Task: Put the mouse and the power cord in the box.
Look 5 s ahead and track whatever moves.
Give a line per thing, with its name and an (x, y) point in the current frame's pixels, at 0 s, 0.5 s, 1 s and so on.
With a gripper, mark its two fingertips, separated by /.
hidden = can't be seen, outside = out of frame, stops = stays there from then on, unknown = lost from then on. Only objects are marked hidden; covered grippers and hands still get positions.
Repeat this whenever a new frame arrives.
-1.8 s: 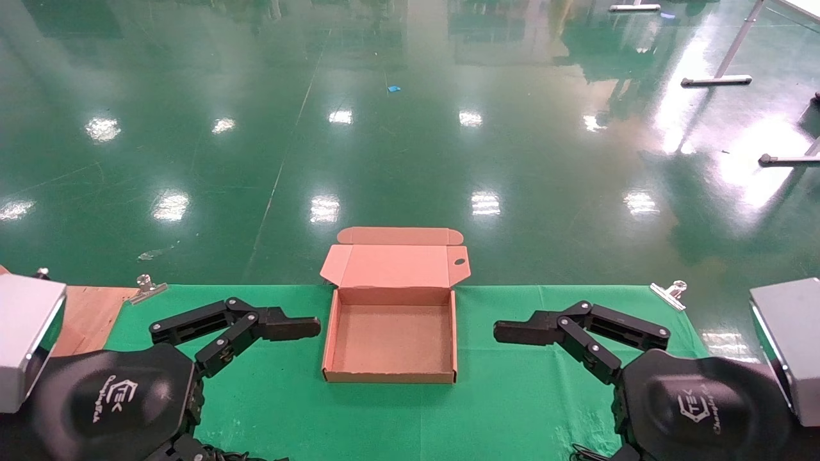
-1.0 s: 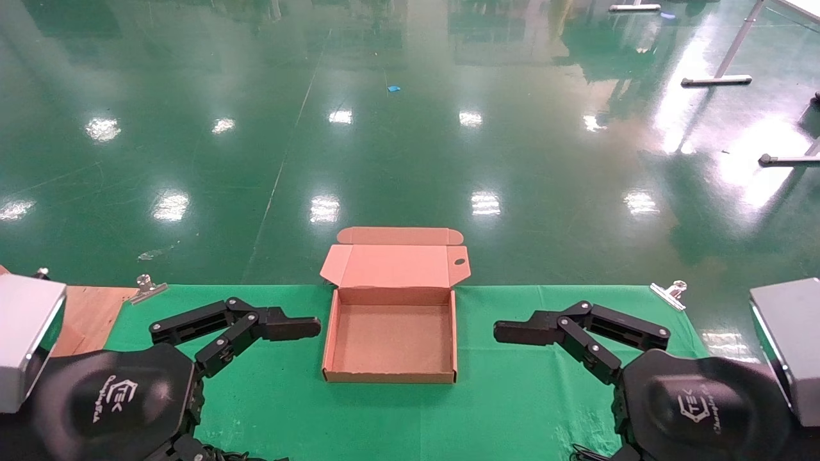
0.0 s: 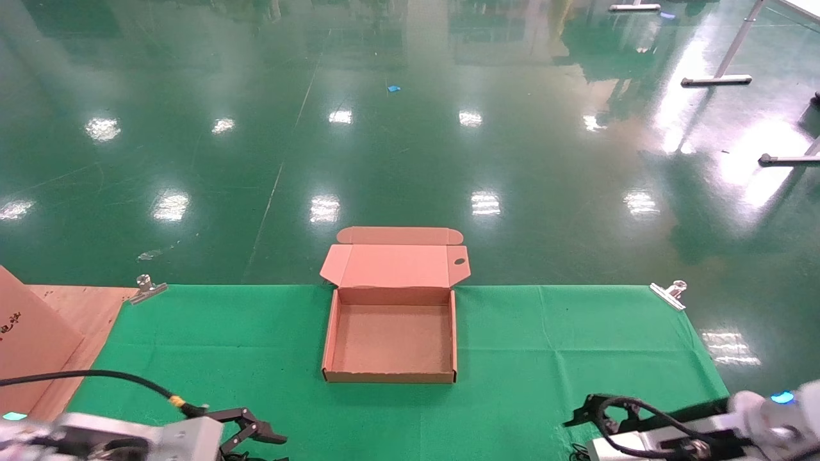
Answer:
black power cord: (236, 458) (236, 458) (236, 458) (236, 458) (236, 458) (242, 457) (238, 443) (254, 333) (296, 287) (340, 249) (378, 254)
black wired mouse: (641, 458) (641, 458) (641, 458) (641, 458) (641, 458) (641, 458) (666, 448) (533, 329) (492, 299) (476, 290) (537, 352)
robot's left gripper: outside/(276, 444) outside/(244, 434) outside/(247, 438) outside/(246, 439) outside/(246, 445) outside/(242, 457) (234, 441)/(241, 423) (261, 329)/(269, 313) (303, 256)/(312, 240) (357, 246)/(364, 232) (393, 273)/(396, 262)
robot's right gripper: outside/(571, 444) outside/(591, 427) outside/(596, 436) outside/(602, 439) outside/(604, 444) outside/(609, 459) (600, 427)/(597, 421) (539, 302)/(538, 297) (465, 236)/(463, 232) (499, 259)/(498, 254) (536, 316)/(535, 311)

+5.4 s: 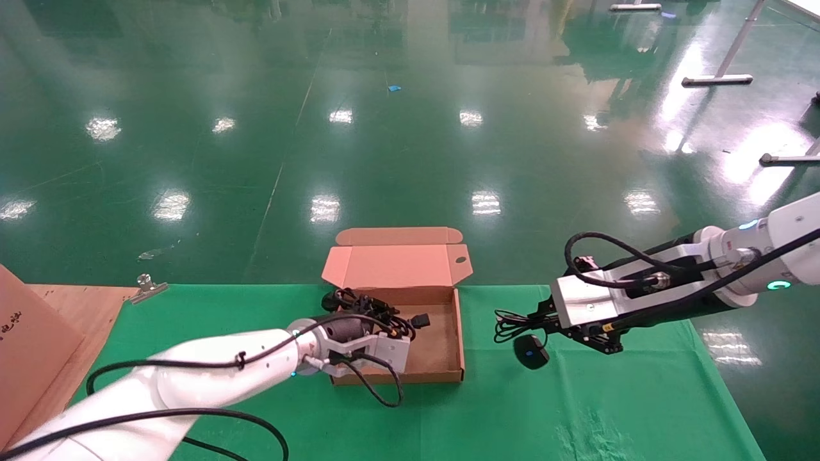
black wired mouse: (528, 342) (523, 355) (504, 360) (463, 353) (422, 346) (409, 344) stops
robot's left gripper: (388, 322)/(392, 310) (387, 328)/(392, 312) (373, 328)/(376, 294) (301, 312)/(294, 262) (264, 317)/(254, 264) (262, 317)/(252, 264) (270, 316)/(259, 262) (293, 318)/(277, 258) (307, 333)/(291, 264) (311, 377)/(301, 291) (305, 452)/(306, 337)
robot's right gripper: (539, 333)/(537, 329) (531, 342)/(529, 337) (480, 306)/(479, 302) (395, 297)/(393, 293) (391, 317)/(390, 313) (411, 319)/(410, 314) (409, 332)/(407, 316) (396, 375)/(400, 337) (398, 395)/(413, 337) (431, 411)/(446, 335) outside/(495, 359)

